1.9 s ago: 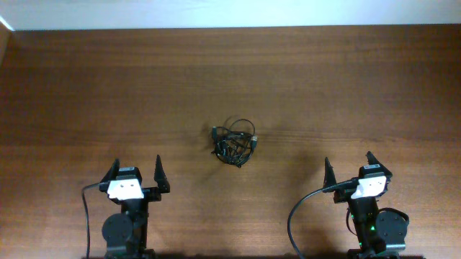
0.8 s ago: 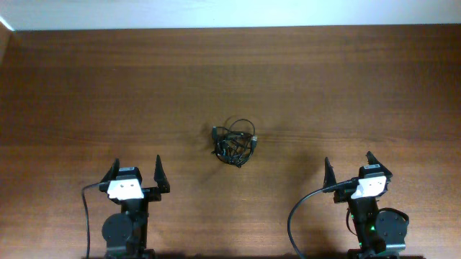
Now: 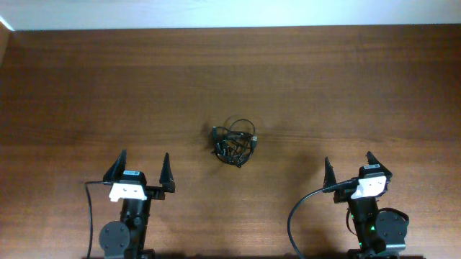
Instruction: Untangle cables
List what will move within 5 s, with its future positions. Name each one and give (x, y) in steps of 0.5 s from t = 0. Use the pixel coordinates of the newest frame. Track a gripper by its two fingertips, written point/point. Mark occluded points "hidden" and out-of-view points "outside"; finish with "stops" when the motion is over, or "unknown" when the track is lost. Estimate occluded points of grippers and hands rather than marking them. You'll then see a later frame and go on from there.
tangled black cables: (234, 145) (234, 145) (234, 145) (234, 145) (234, 145) (234, 145) (241, 104) (265, 95) (240, 86) (239, 96) (235, 96)
robot's left gripper: (126, 151)/(166, 154) (120, 99)/(161, 102) (150, 71)/(181, 76) (203, 112)/(219, 116) (217, 135)/(223, 140) (223, 142)/(223, 142) (232, 78)/(232, 78) (257, 69)/(257, 69) (240, 57)/(240, 57) stops
robot's right gripper: (328, 159)/(366, 153) (328, 159)/(366, 153) (312, 165)/(345, 153) (289, 108)/(308, 106) (290, 108)/(310, 107) (290, 109)/(311, 108) (291, 102)/(311, 104) (274, 89)/(293, 91) (271, 89)/(288, 97) (267, 90)/(282, 99) (245, 70)/(257, 73)

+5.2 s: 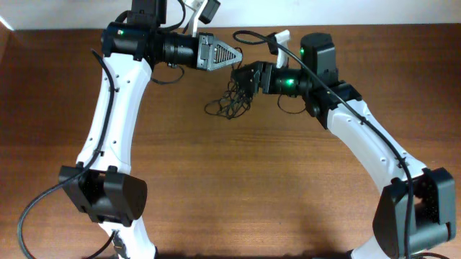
tangled black cables: (233, 96) (238, 83) (217, 97) (224, 97) (230, 105) (253, 94) (259, 103) (265, 112) (250, 103) (230, 87) (243, 90)
robot's left gripper: (240, 56)/(240, 56) (243, 56)/(243, 56) (188, 52)/(188, 52) (228, 52)/(228, 52) (250, 57)/(250, 57) (256, 60)/(256, 61) (206, 57)/(233, 60) (236, 64)/(247, 68) (232, 60)/(232, 60) (217, 37)/(217, 37) (228, 1)/(228, 1)
robot's right gripper: (234, 73)/(245, 74) (257, 46)/(257, 46) (277, 83)/(277, 83) (257, 81)/(269, 84) (240, 74)/(254, 75) (266, 66)/(266, 66) (275, 70)/(275, 70) (276, 75)/(276, 75) (299, 104)/(299, 104) (298, 107)/(298, 107) (271, 83)/(271, 83)

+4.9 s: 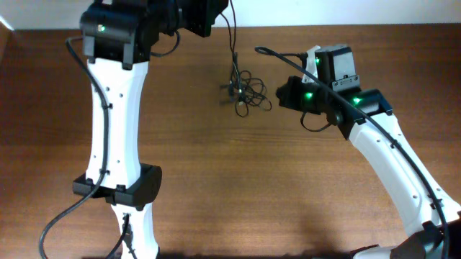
tangled black cables: (245, 88) (236, 97) (230, 99) (241, 104) (243, 104) (238, 101) (232, 96) (231, 96) (231, 96) (236, 97) (250, 101)
robot's left gripper: (227, 3)/(227, 3) outside (245, 1)/(245, 1) outside outside outside (165, 6)/(165, 6) (138, 30)/(138, 30) (139, 30)/(139, 30) (132, 27)/(132, 27) (131, 27)/(131, 27)
robot's right gripper: (277, 91)/(277, 91) (268, 72)/(268, 72) (267, 71)/(268, 71) (256, 79)/(265, 81) (241, 82)/(253, 79) (245, 80)/(245, 80) (257, 89)/(263, 89) (233, 78)/(249, 91) (229, 81)/(233, 87) (245, 87)/(245, 87) (257, 92)/(257, 92)

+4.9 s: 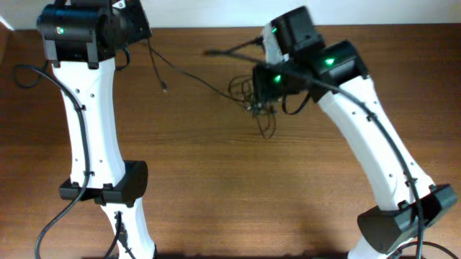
tangled black cables: (252, 99) (241, 113) (229, 140) (233, 141) (233, 141) (234, 143) (235, 138) (231, 102) (230, 85) (232, 86) (238, 92)
robot's left gripper: (131, 27)/(131, 27) (136, 32)/(141, 31) (142, 29)/(148, 29) (232, 90)/(238, 92) (246, 122)/(261, 129) (248, 131)/(261, 138) (253, 138)/(255, 139) (248, 42)/(248, 42) (228, 32)/(228, 32) (245, 41)/(245, 41) (219, 36)/(219, 36)
robot's right gripper: (256, 86)/(257, 86) (241, 96)/(242, 96) (206, 119)/(233, 109) (308, 85)/(336, 92) (308, 85)/(338, 93) (308, 85)/(338, 93) (308, 85)/(338, 93) (292, 74)/(314, 80) (242, 59)/(257, 62) (247, 60)/(259, 63) (258, 71)/(259, 71)

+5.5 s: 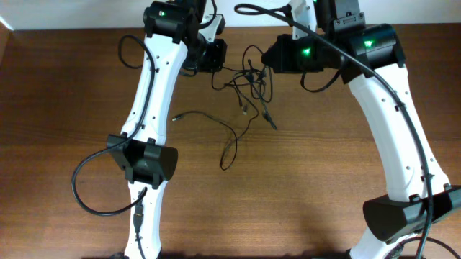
tangled black cables: (243, 97) (248, 99) (250, 103) (250, 111) (250, 122) (249, 132) (251, 129) (253, 121) (246, 97) (245, 83) (258, 78)
robot's left gripper: (220, 68)/(220, 68) (209, 59)/(209, 59) (197, 53)/(197, 53) (183, 49)/(203, 53) (189, 49)/(204, 51) (233, 79)/(243, 82) (243, 118)/(251, 121) (251, 123)/(251, 123) (250, 69)/(250, 69) (251, 54)/(251, 54) (196, 54)/(196, 54)
robot's right gripper: (266, 59)/(267, 59) (301, 76)/(301, 76) (294, 100)/(294, 100) (298, 112)/(298, 112) (259, 106)/(279, 107) (302, 83)/(330, 95) (301, 84)/(330, 96) (300, 85)/(328, 96) (283, 76)/(306, 83) (249, 75)/(261, 77) (283, 69)/(283, 69)

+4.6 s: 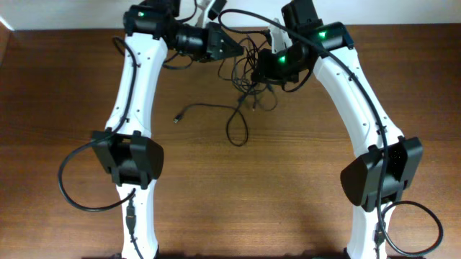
tangled black cables: (245, 81) (261, 78) (257, 93) (253, 108) (246, 122) (244, 124) (244, 123) (242, 121) (242, 121) (243, 119) (234, 89)
robot's left gripper: (243, 50)/(243, 50) (183, 55)/(183, 55) (161, 59)/(161, 59) (144, 60)/(144, 60) (169, 80)/(191, 85) (180, 75)/(201, 87) (221, 88)/(239, 93) (242, 107)/(257, 109) (245, 119)/(262, 121) (253, 115)/(253, 115) (246, 32)/(246, 32)
robot's right gripper: (253, 77)/(256, 78) (301, 65)/(301, 65) (337, 82)/(337, 82) (309, 107)/(309, 107) (283, 100)/(311, 106) (296, 84)/(327, 94) (310, 83)/(343, 94) (326, 87)/(358, 100) (325, 88)/(358, 101) (325, 89)/(358, 101) (297, 82)/(328, 91)

